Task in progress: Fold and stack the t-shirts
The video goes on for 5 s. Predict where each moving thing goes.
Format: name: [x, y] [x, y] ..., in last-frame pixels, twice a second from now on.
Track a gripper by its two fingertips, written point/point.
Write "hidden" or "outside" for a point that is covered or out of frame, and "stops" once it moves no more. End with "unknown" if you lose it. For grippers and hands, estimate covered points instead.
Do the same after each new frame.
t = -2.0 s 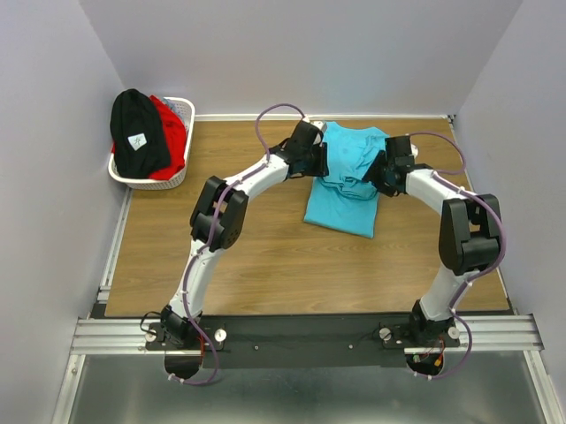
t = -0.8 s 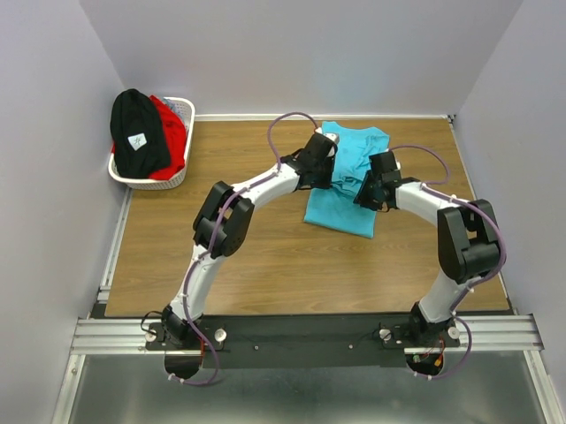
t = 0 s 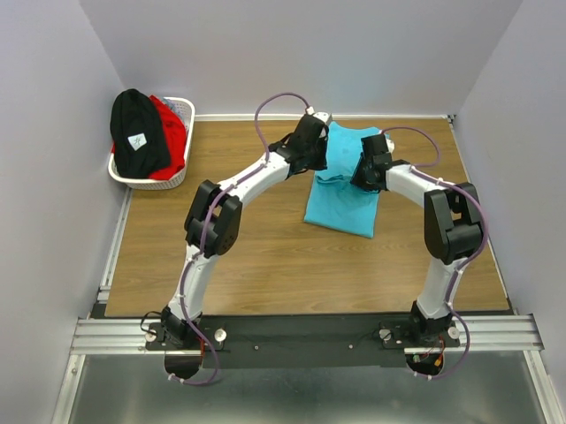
turquoise t-shirt: [346, 179] [346, 179] [346, 180] [346, 180] [346, 179] [348, 175] [348, 175] [343, 182] [332, 203] [330, 220] [329, 221]
robot's left gripper: [324, 163]/[325, 163] [327, 182]/[327, 182] [331, 176]/[333, 177] [328, 167]/[332, 167] [322, 166]/[325, 166] [324, 208]/[326, 208] [324, 210]/[327, 210] [319, 219]/[321, 219] [310, 245]/[312, 245] [304, 266]/[307, 266] [296, 198]/[298, 198]
robot's right gripper: [353, 181]/[360, 184] [355, 172]/[363, 175] [357, 184]/[365, 187] [354, 192]/[362, 195] [353, 184]/[361, 187] [356, 177]/[364, 180] [364, 166]/[372, 170] [364, 178]/[373, 182] [344, 230]/[353, 232] [349, 239]/[360, 242] [358, 179]/[368, 183]

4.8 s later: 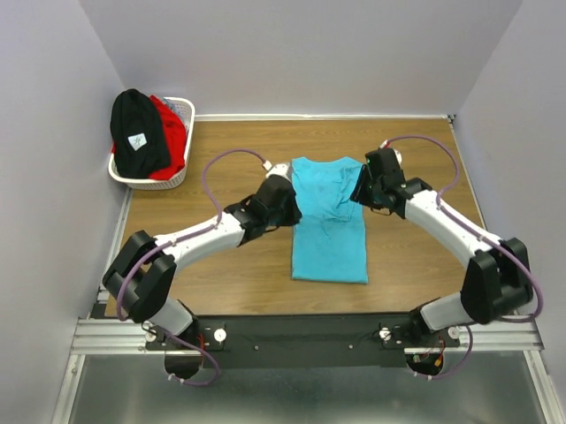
robot's left gripper: [299, 216]/[302, 216] [301, 196]/[303, 196] stops
robot's right gripper: [351, 196]/[363, 200] [355, 170]/[362, 172] [352, 173]/[359, 176] [353, 175]/[359, 177] [353, 176]/[358, 178] [357, 182]/[357, 182] [364, 182]/[364, 182] [367, 190]/[367, 190] [369, 197]/[369, 197] [371, 197]/[371, 197] [366, 188]/[366, 188]

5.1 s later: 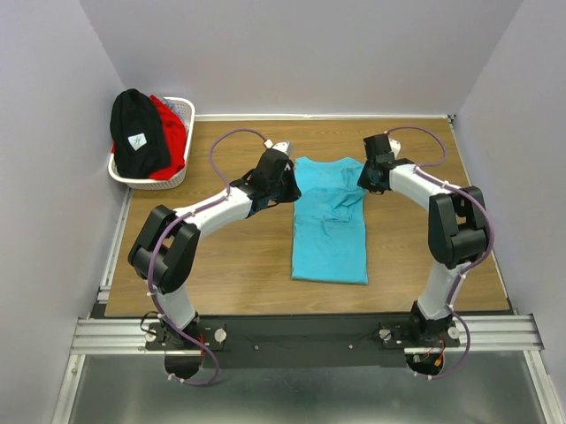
robot's left gripper: [299, 194]/[300, 193] [299, 197]/[301, 197] [299, 197]/[301, 197] [299, 197]/[301, 197] [299, 197]/[301, 197] [299, 197]/[301, 197] [299, 197]/[301, 196] [299, 197]/[301, 197] [299, 197]/[301, 196] [285, 218]/[292, 217] [291, 266]/[302, 267]
robot's right gripper: [364, 186]/[364, 186] [348, 182]/[348, 182] [343, 178]/[353, 181] [344, 156]/[355, 160] [344, 166]/[353, 168] [349, 167]/[349, 167] [344, 162]/[344, 162] [341, 172]/[341, 172] [335, 162]/[348, 165] [352, 177]/[366, 181] [354, 256]/[367, 261]

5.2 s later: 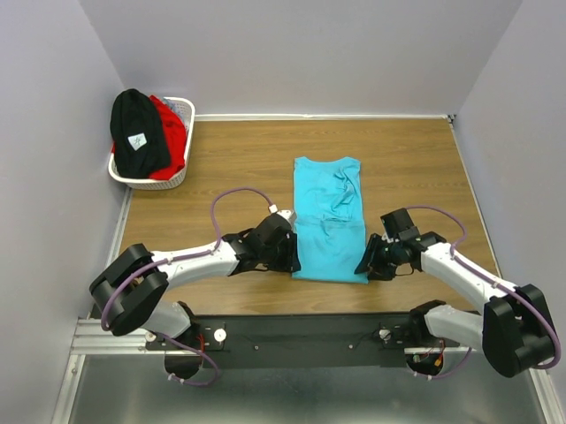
turquoise t-shirt: [329, 221] [329, 221] [329, 221] [329, 221] [325, 217] [320, 212] [315, 207] [314, 198] [316, 189] stops
robot's left gripper: [290, 267]/[301, 268] [287, 273]/[298, 274] [289, 273]/[299, 274] [298, 276]/[298, 276] [288, 284]/[288, 284] [283, 276]/[283, 276] [282, 225]/[282, 225] [283, 189]/[283, 189] [287, 150]/[303, 147] [280, 149]/[290, 146] [282, 165]/[296, 163]
robot's right gripper: [356, 271]/[368, 277] [356, 277]/[368, 284] [358, 280]/[366, 285] [361, 280]/[365, 282] [352, 281]/[352, 281] [349, 267]/[349, 267] [349, 230]/[349, 230] [351, 198]/[351, 198] [345, 162]/[361, 170] [344, 162]/[362, 170] [342, 173]/[360, 179]

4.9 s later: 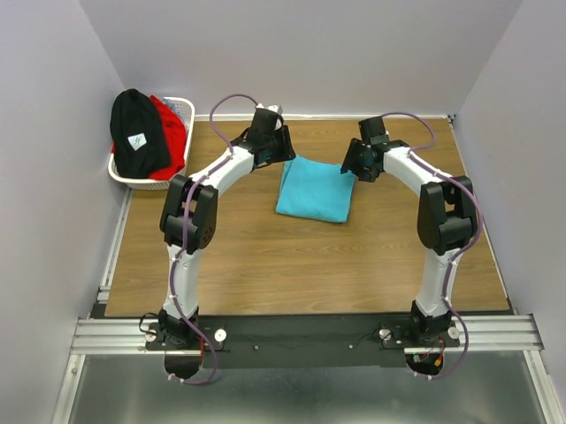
turquoise t-shirt: [316, 189] [316, 189] [312, 190] [312, 190] [313, 191] [325, 191] [370, 197] [407, 214] [429, 230] [441, 240] [441, 240]
robot's left gripper: [283, 157]/[295, 154] [277, 190]/[291, 188] [278, 191]/[292, 189] [280, 191]/[293, 189] [279, 185]/[293, 183] [278, 170]/[292, 168] [277, 170]/[292, 168] [283, 169]/[297, 167] stops
robot's right gripper: [342, 172]/[359, 178] [343, 190]/[362, 197] [336, 192]/[352, 198] [335, 191]/[345, 196] [343, 196]/[343, 196] [354, 197]/[354, 197] [401, 208]/[401, 208] [459, 243]/[459, 243] [469, 261]/[469, 261] [462, 250]/[472, 279] [451, 205]/[466, 234]

